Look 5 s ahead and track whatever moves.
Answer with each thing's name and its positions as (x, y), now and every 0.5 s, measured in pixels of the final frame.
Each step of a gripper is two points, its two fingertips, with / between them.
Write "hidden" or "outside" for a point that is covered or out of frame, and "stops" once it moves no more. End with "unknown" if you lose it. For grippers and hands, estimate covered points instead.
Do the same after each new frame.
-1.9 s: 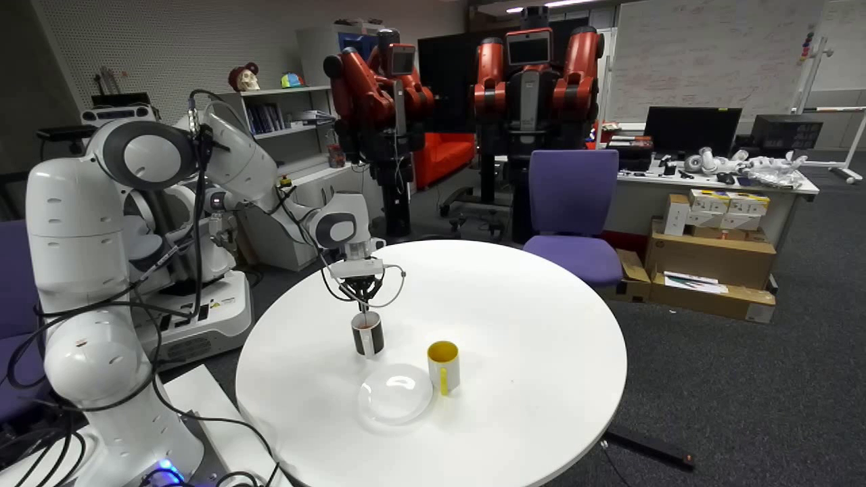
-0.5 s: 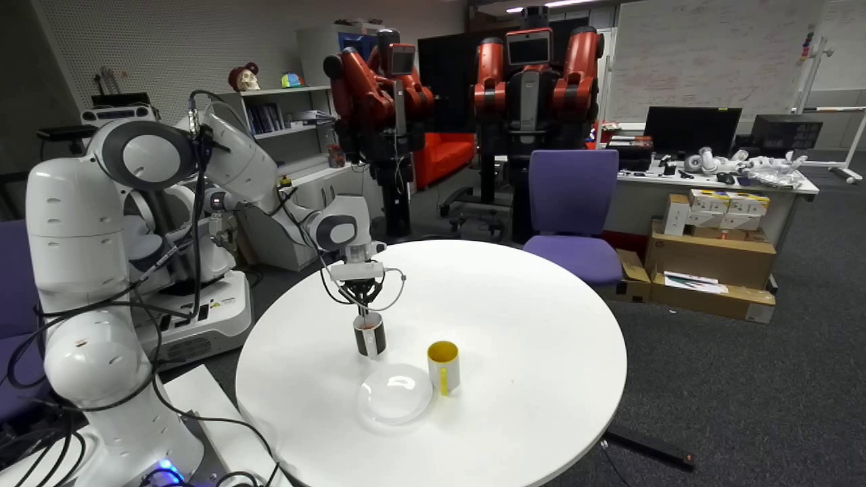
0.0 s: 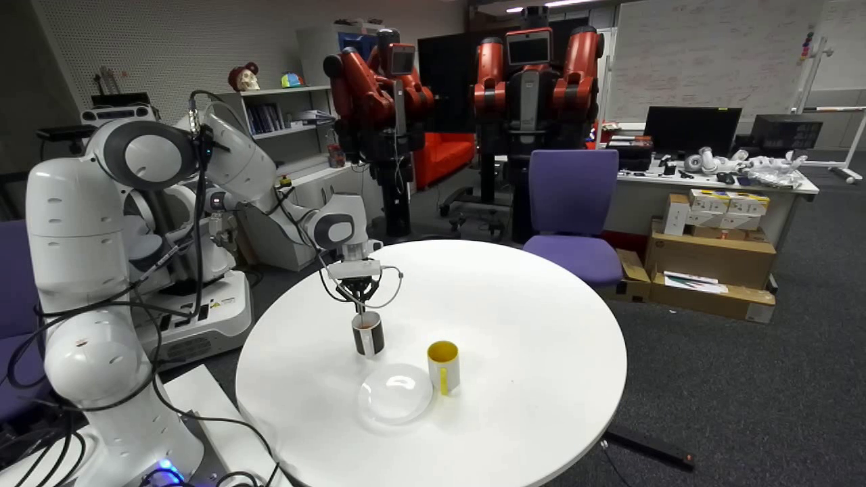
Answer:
metal spoon: (363, 322) (364, 321) (365, 322) (364, 322) (362, 319) (359, 309) (358, 299) (361, 289) (369, 288) (377, 288) (379, 314)
gripper: (363, 313)/(362, 313) (365, 312)/(364, 312) (366, 312)/(365, 312) (363, 313)/(362, 314) (364, 312)/(363, 312) (363, 304)/(362, 304) (357, 286)/(356, 287) (359, 276)/(358, 276) (368, 269)/(367, 269) (377, 278)/(376, 278) (380, 301)/(379, 300)

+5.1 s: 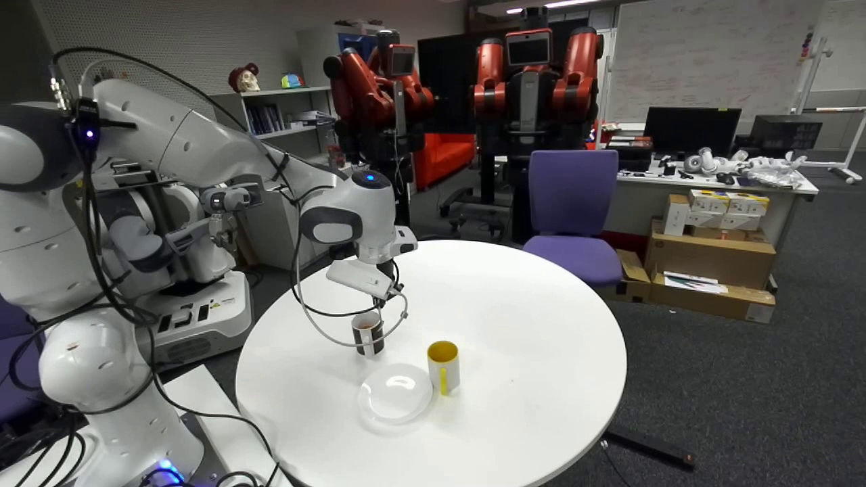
metal spoon: (380, 322) (376, 346) hidden hidden hidden hidden hidden hidden hidden hidden hidden
gripper: (381, 308)/(380, 307) (382, 336)/(381, 336) (387, 358)/(387, 357) (390, 382)/(389, 381) (408, 376)/(407, 376) (408, 371)/(407, 370) (400, 381)/(399, 380) (398, 391)/(397, 390) (400, 399)/(399, 398) (410, 399)/(410, 398) (422, 403)/(411, 390)

